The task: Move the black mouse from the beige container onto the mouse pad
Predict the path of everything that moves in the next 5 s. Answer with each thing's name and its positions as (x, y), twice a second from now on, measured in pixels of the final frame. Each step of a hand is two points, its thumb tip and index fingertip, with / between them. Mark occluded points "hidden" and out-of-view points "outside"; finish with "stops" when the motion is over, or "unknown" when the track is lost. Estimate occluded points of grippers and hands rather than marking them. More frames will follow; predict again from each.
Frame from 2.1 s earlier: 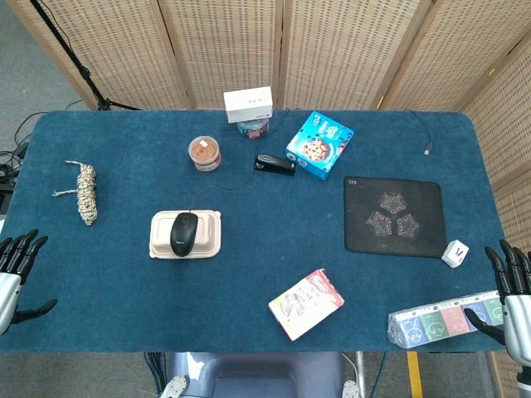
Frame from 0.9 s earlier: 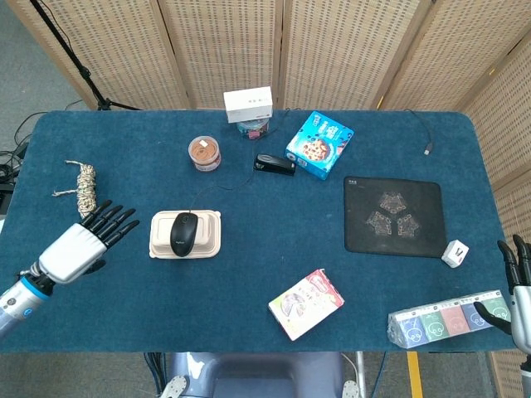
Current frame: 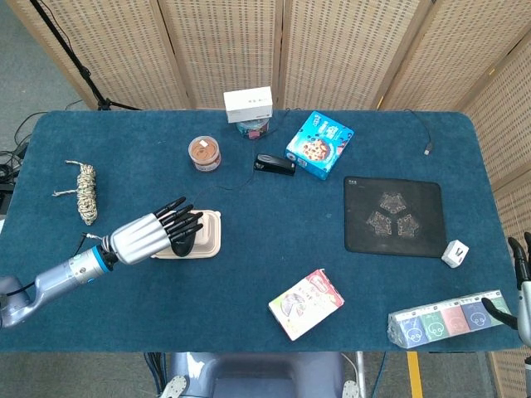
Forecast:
black wired mouse: (183, 234) (183, 234) (188, 234) (195, 233) (227, 234) (269, 242) (283, 246) (289, 247) stops
left robot hand: (179, 247)/(202, 226) (189, 246)/(214, 226) (192, 249)/(208, 231) (198, 250)/(210, 233) (229, 251)/(243, 236) (273, 259)/(285, 248) (287, 262)/(299, 253) (294, 261)/(309, 250) (292, 258)/(316, 239) (223, 249)/(253, 217) (141, 251)/(163, 203)
right robot hand: (483, 299)/(509, 238) (486, 298)/(514, 237) (487, 297)/(517, 237) (487, 297)/(518, 237) (488, 297)/(520, 237) (493, 297)/(525, 235) (501, 295)/(529, 235) (502, 295)/(529, 235) (496, 297)/(527, 236) (475, 291)/(505, 229) (423, 282)/(444, 217)

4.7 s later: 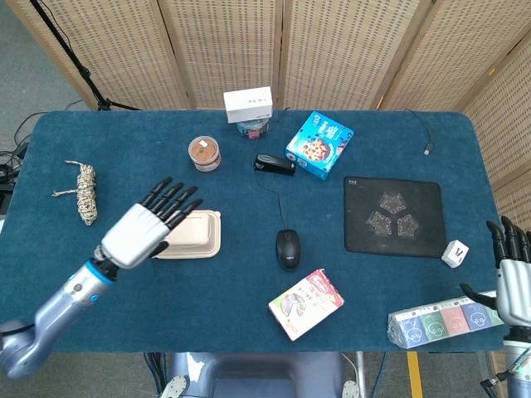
black wired mouse: (288, 249) (288, 249) (288, 249) (288, 249) (288, 249) hidden (295, 245) (298, 244) (299, 242) (303, 233) (340, 216)
left robot hand: (168, 244)/(202, 201) (118, 258)/(129, 204) (77, 269)/(69, 206) (71, 265)/(61, 202) (71, 265)/(61, 201) (69, 263)/(57, 199) (71, 264)/(62, 200) (72, 263)/(63, 199) stops
right robot hand: (461, 285)/(488, 221) (390, 278)/(405, 214) (324, 271)/(329, 209) (282, 265)/(286, 212) (278, 261)/(273, 216) (278, 254)/(273, 212) (290, 251)/(296, 206) (295, 254)/(302, 214) (299, 255)/(307, 220) (304, 249)/(312, 213) (337, 233)/(351, 198)

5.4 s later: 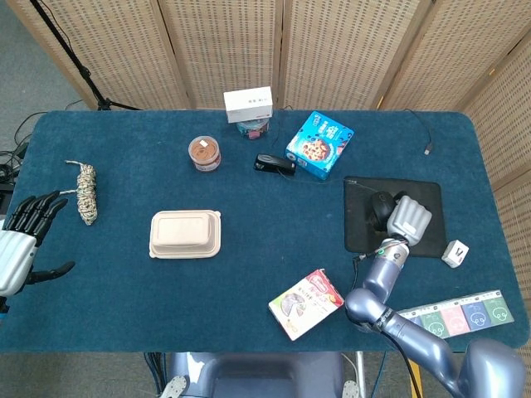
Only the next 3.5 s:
black wired mouse: (384, 211) (401, 213) (401, 214) (396, 215) (396, 216) (396, 216) (396, 216) hidden
left robot hand: (75, 263)/(67, 200) (71, 262)/(64, 198) (69, 261)/(60, 197) (67, 260)/(58, 197) (67, 260)/(58, 196) (66, 260)/(56, 196) (66, 261)/(57, 196) (69, 263)/(61, 199)
right robot hand: (376, 226)/(400, 194) (391, 227)/(418, 197) (391, 228)/(418, 199) (387, 228)/(414, 199) (387, 229)/(413, 200) (386, 229)/(414, 198) (378, 224)/(411, 185) (361, 211)/(392, 160)

